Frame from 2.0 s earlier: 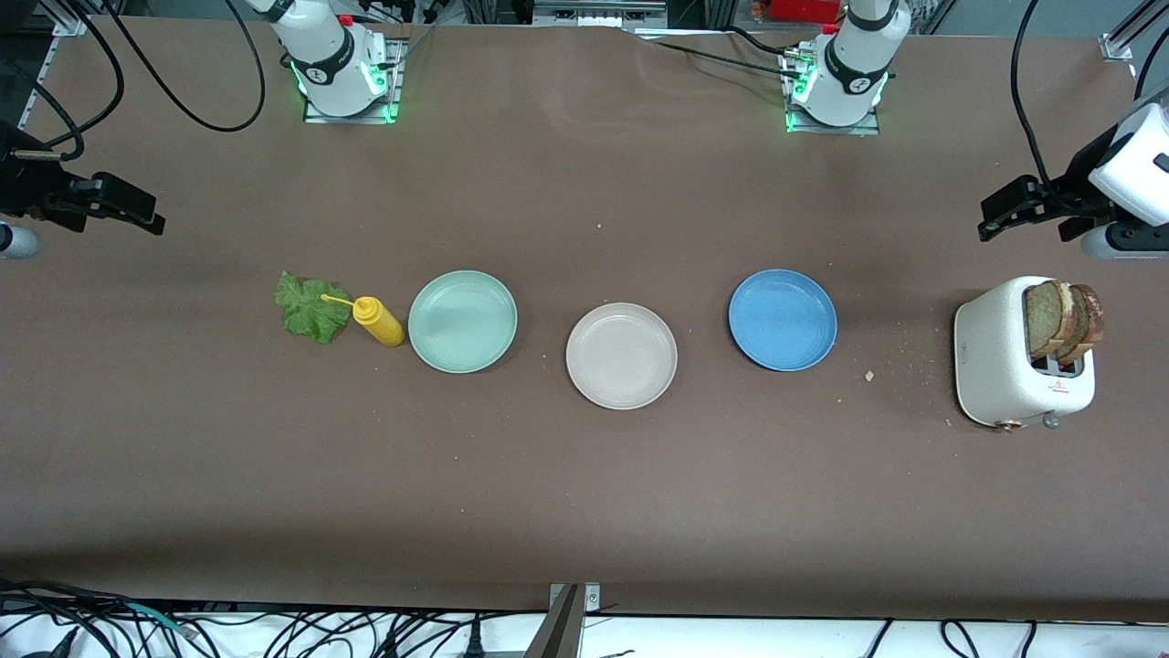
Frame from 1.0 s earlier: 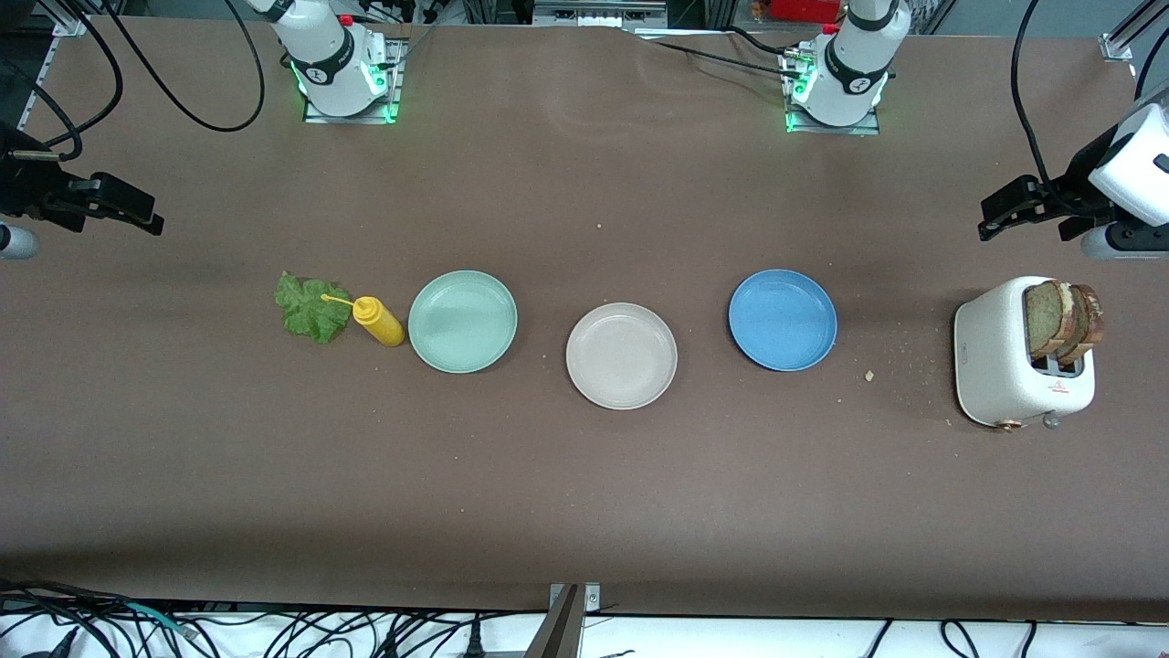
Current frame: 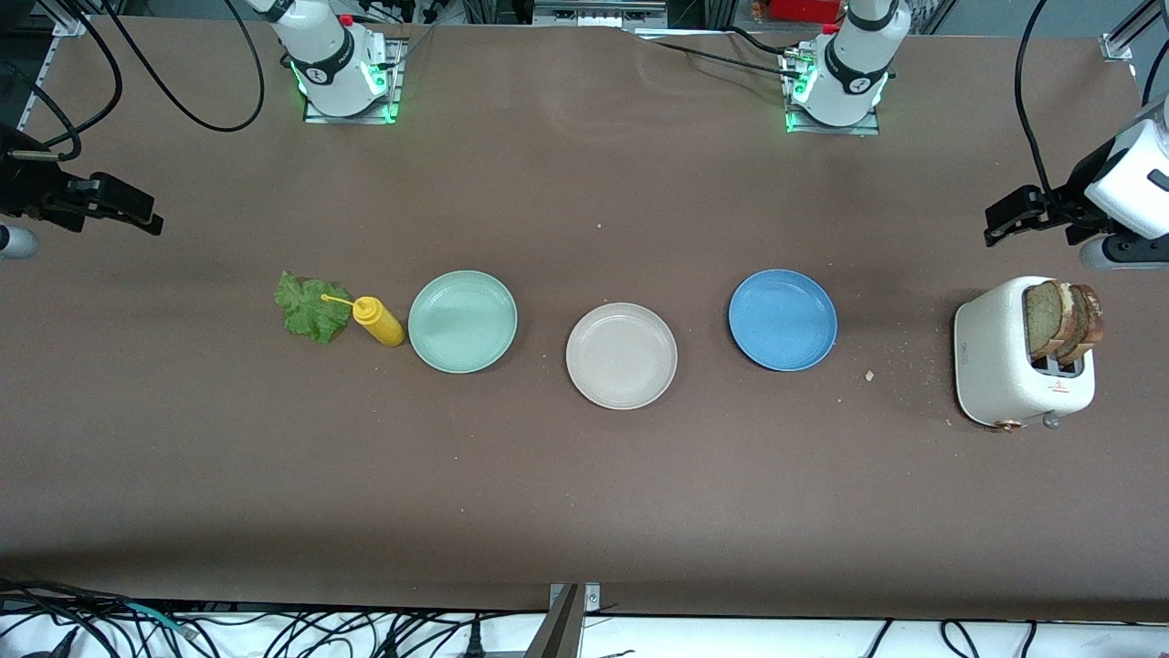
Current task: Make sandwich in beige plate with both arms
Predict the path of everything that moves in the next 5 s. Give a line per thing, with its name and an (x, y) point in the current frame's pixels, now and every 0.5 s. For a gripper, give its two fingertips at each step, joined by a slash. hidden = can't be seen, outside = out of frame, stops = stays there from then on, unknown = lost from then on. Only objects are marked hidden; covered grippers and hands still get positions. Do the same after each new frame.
bread slice: (1048, 318) (1048, 318) (1048, 318) (1048, 318) (1048, 318) (1048, 318) (1048, 319) (1056, 318) (1022, 313) (897, 304) (761, 298)
robot's left gripper: (989, 238)/(1064, 237) (998, 261)/(1072, 261) (1041, 284)/(1112, 292) (1033, 299)/(1098, 309) (1022, 307)/(1083, 317) (1019, 312)/(1076, 319) (1040, 316)/(1061, 319) (1073, 318)/(1081, 319) (1067, 307)/(1073, 308) (921, 302)/(926, 304) (764, 299)/(768, 300)
robot's right gripper: (84, 225)/(156, 228) (83, 225)/(155, 228) (83, 225)/(155, 228) (83, 225)/(155, 228) (83, 225)/(155, 228) (83, 222)/(154, 226) (93, 221)/(164, 224) (120, 208)/(189, 208) (137, 238)/(203, 235) (137, 260)/(200, 246) (150, 275)/(196, 248)

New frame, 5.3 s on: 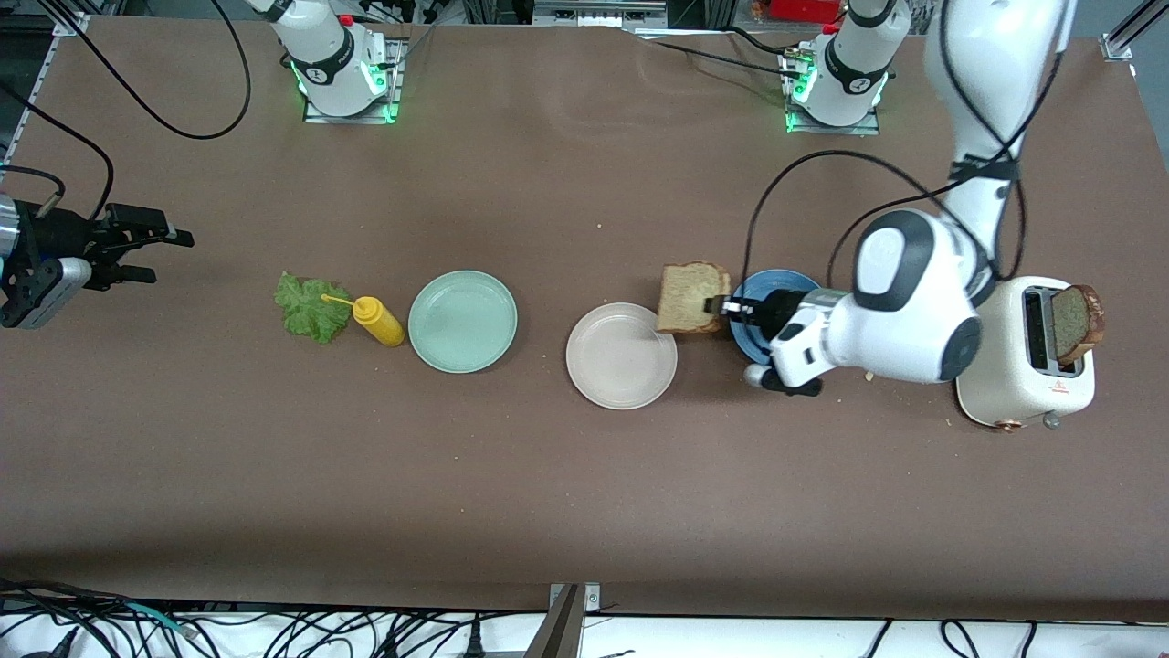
bread slice: (692, 298) (635, 328) (615, 337) (611, 350) (619, 354) (628, 356) stops
robot's left gripper: (704, 303)/(708, 304) (641, 331)/(645, 331) (625, 340)/(629, 340) (619, 352)/(624, 352) (619, 354)/(647, 358) (652, 366)/(685, 368) (715, 376)/(754, 378) (830, 365)/(878, 370) (901, 341)/(955, 348) (950, 309)/(1011, 317) (977, 264)/(1044, 272)
robot's right gripper: (156, 275)/(191, 241) (196, 275)/(204, 233) (228, 285)/(224, 238) (267, 309)/(261, 259) (302, 321)/(295, 273) (321, 320)/(313, 272) (339, 322)/(331, 274) (355, 337)/(350, 291) (370, 338)/(364, 292) (381, 335)/(375, 291) (386, 322)/(384, 304)

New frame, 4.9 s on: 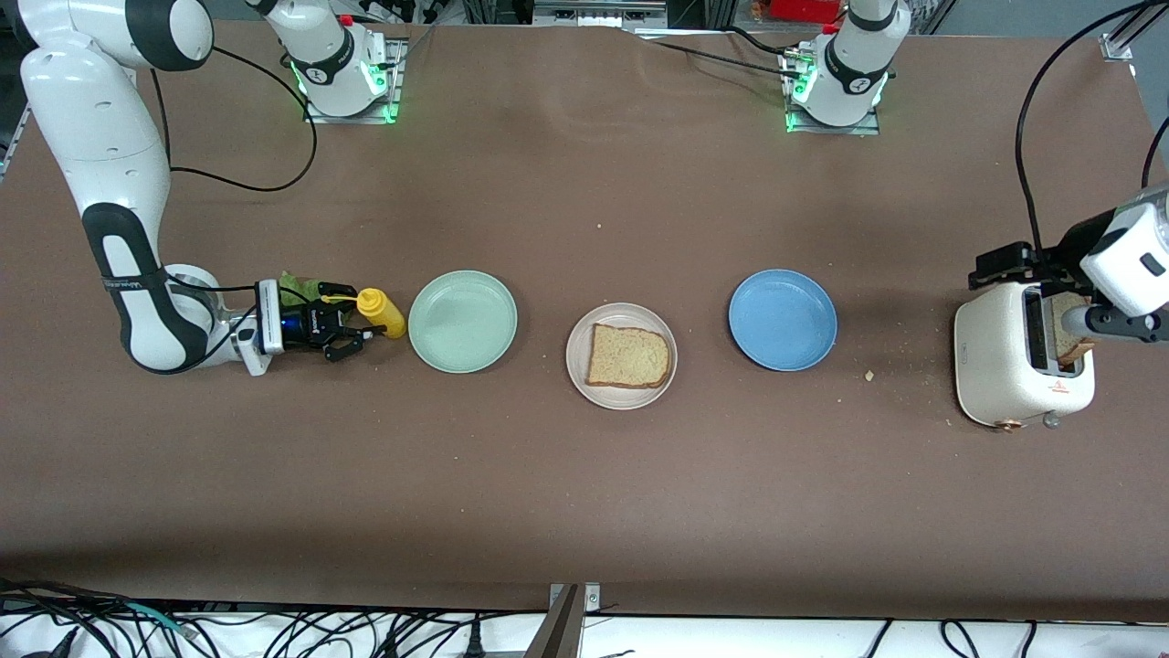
yellow mustard bottle: (380, 313) (377, 315) (355, 319) (389, 328) (429, 336) (502, 332) (516, 304) (522, 298) (522, 292) (516, 292) (481, 290)
robot's left gripper: (973, 281)/(1039, 289) (997, 227)/(1068, 235) (1000, 240)/(1073, 246) (986, 245)/(1057, 251) (982, 239)/(1053, 244) stops
robot's right gripper: (385, 326)/(382, 300) (383, 317)/(382, 311) (356, 318)/(356, 316) (381, 333)/(381, 331) (418, 334)/(418, 332) (486, 326)/(486, 324) (521, 306)/(522, 304) (521, 302)/(522, 300) (519, 297)/(519, 296) (515, 296)/(516, 294) (479, 282)/(480, 280)

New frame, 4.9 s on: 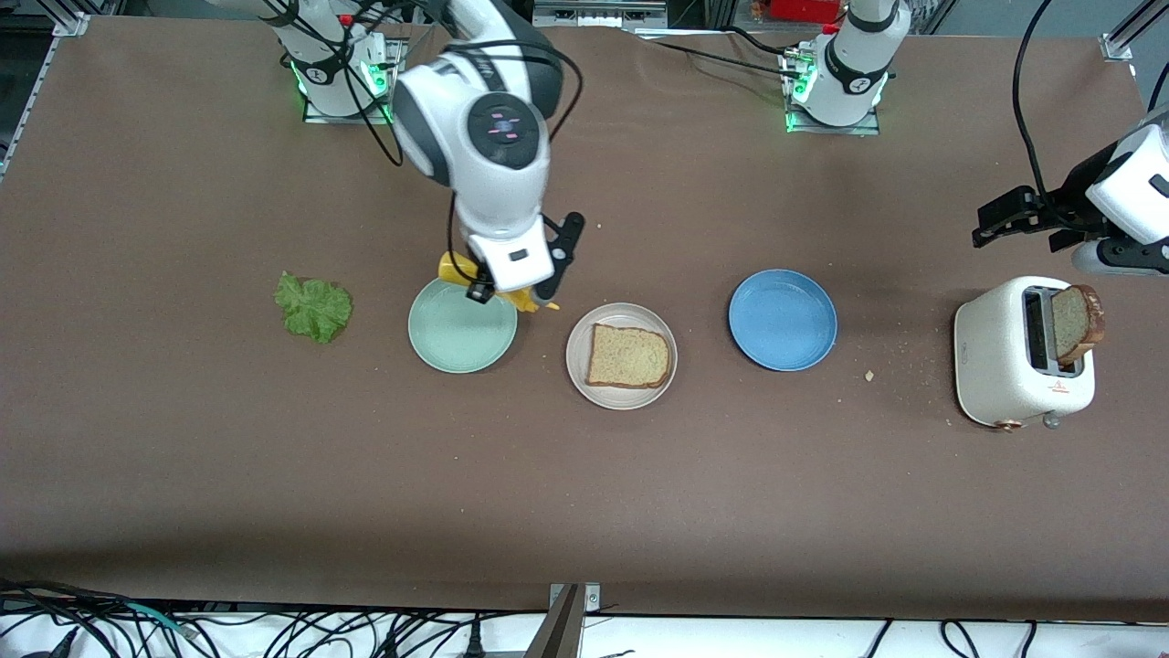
yellow mustard bottle: (490, 285) (460, 301) (399, 311) (369, 311) (362, 305) (363, 304) (365, 304) (375, 301) stops
robot's right gripper: (493, 286)/(493, 284) (440, 294)/(441, 292) (378, 314)/(378, 312) (366, 311)/(366, 309) (365, 305)/(364, 303) (364, 303)/(363, 301) (366, 303)/(366, 302) (379, 300)/(379, 298) (376, 312)/(369, 292) (327, 332)/(314, 286) (275, 325)/(262, 273)

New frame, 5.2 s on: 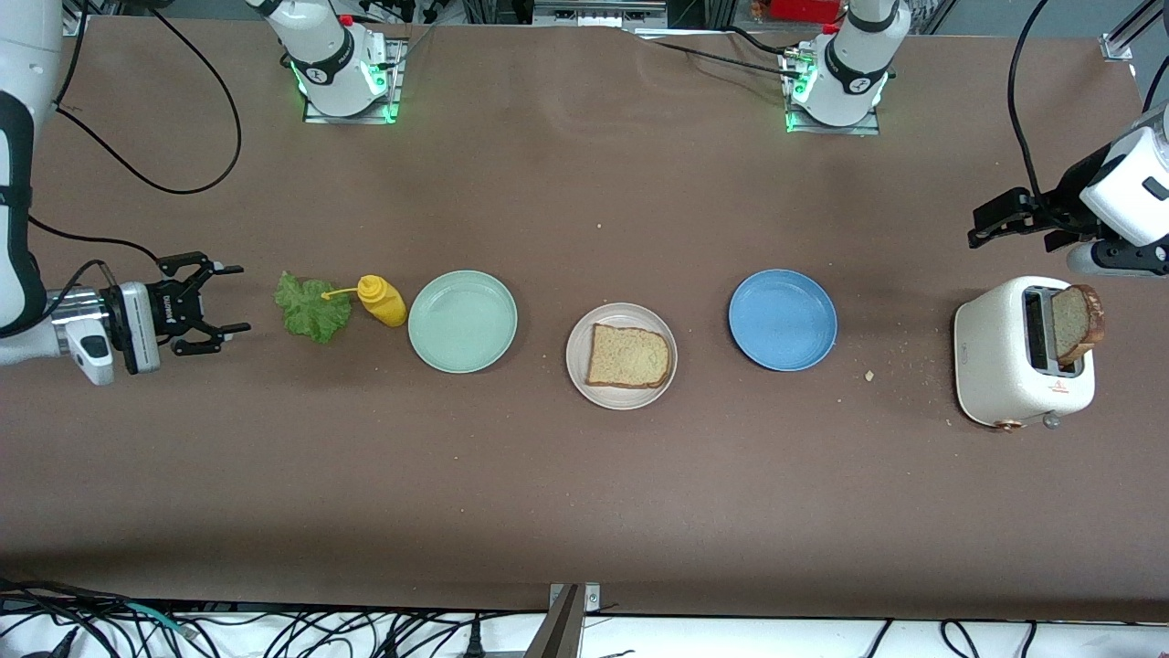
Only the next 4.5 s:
green lettuce leaf: (312, 307) (312, 307) (312, 307) (314, 308) (316, 310) (315, 311) (299, 312) (281, 314) (313, 293) (433, 283)
robot's right gripper: (249, 323)/(243, 271) (223, 327)/(235, 281) (211, 312)/(245, 275) (257, 316)/(295, 287) (281, 317)/(318, 289) (292, 312)/(312, 297) (301, 310)/(308, 304) (256, 314)/(260, 310) (278, 293)/(283, 289) (443, 281)/(449, 279)

